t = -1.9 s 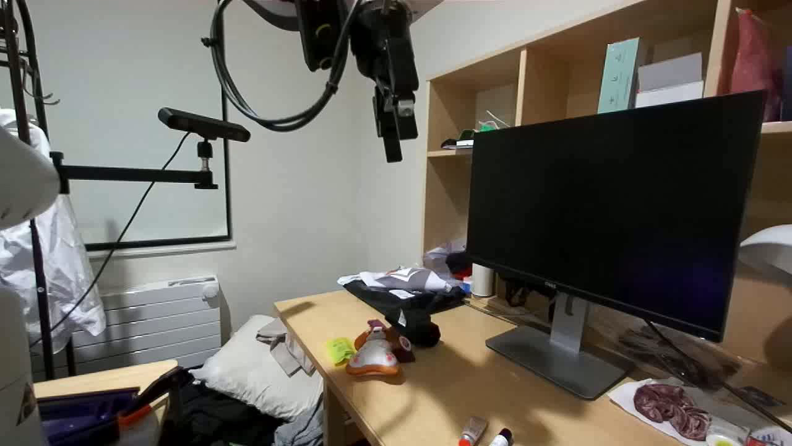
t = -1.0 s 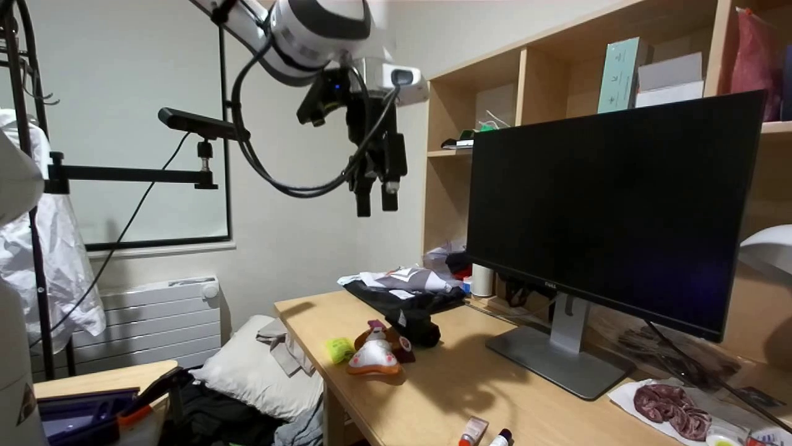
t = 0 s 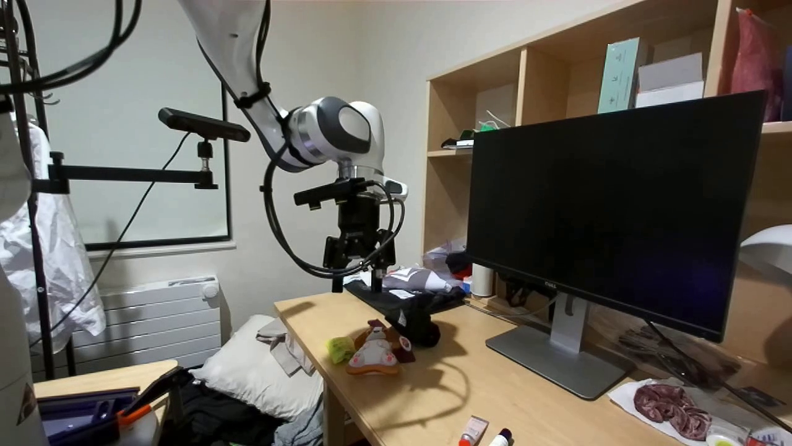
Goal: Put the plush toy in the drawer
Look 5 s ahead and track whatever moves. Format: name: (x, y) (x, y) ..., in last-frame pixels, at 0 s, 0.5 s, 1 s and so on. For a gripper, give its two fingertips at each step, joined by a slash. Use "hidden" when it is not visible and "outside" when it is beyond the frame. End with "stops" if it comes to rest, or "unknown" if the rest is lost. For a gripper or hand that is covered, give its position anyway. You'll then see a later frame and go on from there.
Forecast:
orange and white plush toy: (377, 351) (377, 351) (377, 351) (383, 342) (388, 333) (395, 328) (410, 337) (425, 346) (430, 359) (434, 360) (471, 374)
gripper: (376, 292)/(340, 293) (384, 330)/(346, 325) (390, 352)/(351, 347) (391, 349)/(359, 347) (386, 351)/(372, 350) (401, 325)/(396, 325) (421, 314)/(416, 313) (428, 348)/(425, 345) (428, 373)/(426, 369) (428, 372)/(427, 368) (469, 383)/(468, 377)

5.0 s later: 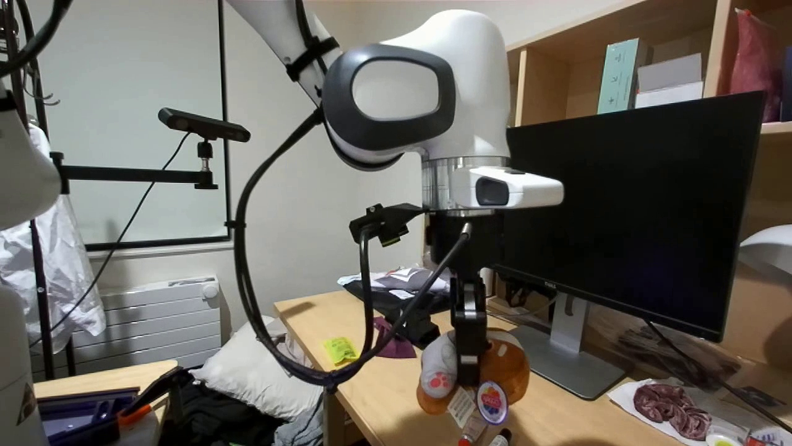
orange and white plush toy: (471, 374) (502, 436) hidden hidden hidden hidden hidden hidden hidden hidden hidden
gripper: (469, 383)/(468, 377) outside outside outside outside outside outside outside outside outside (475, 427)/(489, 378)

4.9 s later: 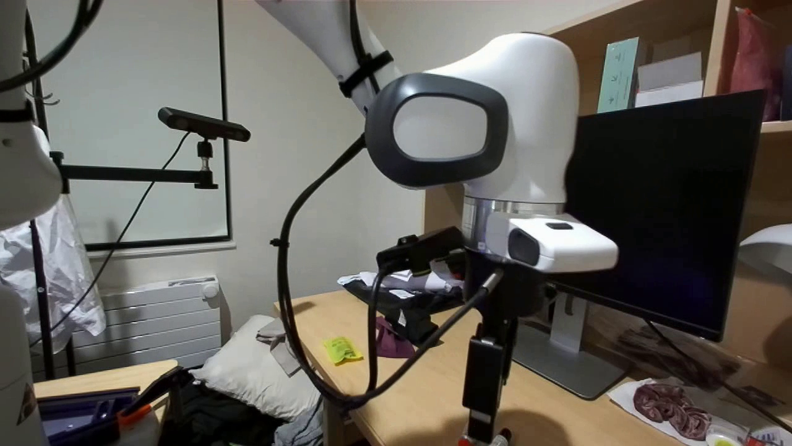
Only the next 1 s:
gripper: (482, 441)/(499, 388) (435, 364)/(433, 331) (409, 332)/(390, 308)

